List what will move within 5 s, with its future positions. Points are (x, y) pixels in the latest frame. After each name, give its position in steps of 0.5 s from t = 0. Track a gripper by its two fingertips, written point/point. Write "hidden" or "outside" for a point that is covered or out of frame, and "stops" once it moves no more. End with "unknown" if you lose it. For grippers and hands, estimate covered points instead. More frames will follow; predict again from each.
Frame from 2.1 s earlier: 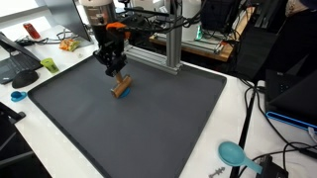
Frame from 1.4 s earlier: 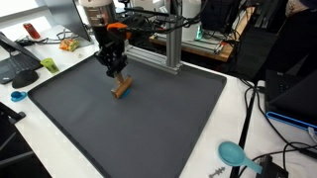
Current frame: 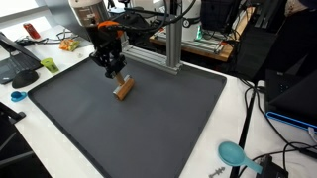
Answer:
wooden roller with black mount: (121, 83) (119, 83) (118, 83) (112, 81) (107, 80) (109, 80) (117, 82) (119, 83) (119, 84) (118, 83) (116, 82)
gripper: (118, 65)/(112, 72) (117, 66)/(111, 72) (115, 65)/(108, 71) (109, 65)/(102, 71) (106, 65)/(99, 70) (105, 63)/(97, 68) (116, 64)/(108, 69) (119, 66)/(111, 71) (118, 66)/(110, 71) (117, 66)/(108, 71) (115, 65)/(107, 70)

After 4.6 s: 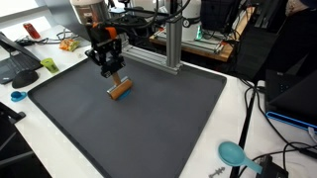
wooden roller with black mount: (117, 83) (116, 82) (114, 82) (115, 82) (117, 83) (121, 85) (121, 85) (118, 83) (114, 82) (111, 81) (107, 76)
gripper: (116, 66)/(108, 71) (114, 65)/(106, 70) (113, 65)/(105, 70) (115, 66)/(108, 71) (117, 66)/(110, 72) (121, 68)/(115, 74) (121, 68)/(115, 74) (119, 67)/(112, 73) (115, 65)/(107, 71) (110, 65)/(102, 70) (108, 63)/(99, 68)

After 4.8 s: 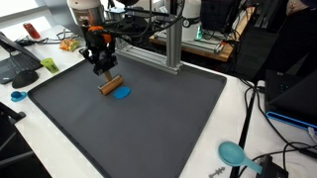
wooden roller with black mount: (109, 80) (104, 71) (116, 52) (137, 45) (145, 37) (150, 36) (152, 38) (153, 38) (151, 37) (150, 35) (153, 34)
gripper: (109, 64)/(100, 69) (103, 53)/(95, 58) (115, 30)/(111, 33) (136, 22)/(138, 26) (141, 14)/(148, 18) (142, 17)/(150, 19) (145, 16)/(153, 17) (147, 14)/(155, 16) (145, 14)/(152, 16) (145, 13)/(152, 16) (148, 12)/(155, 15)

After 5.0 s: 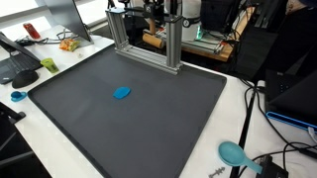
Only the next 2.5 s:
gripper: (148, 12)/(155, 15) (149, 12)/(157, 14) (151, 11)/(160, 13) (146, 8)/(161, 11) (145, 4)/(159, 7) outside

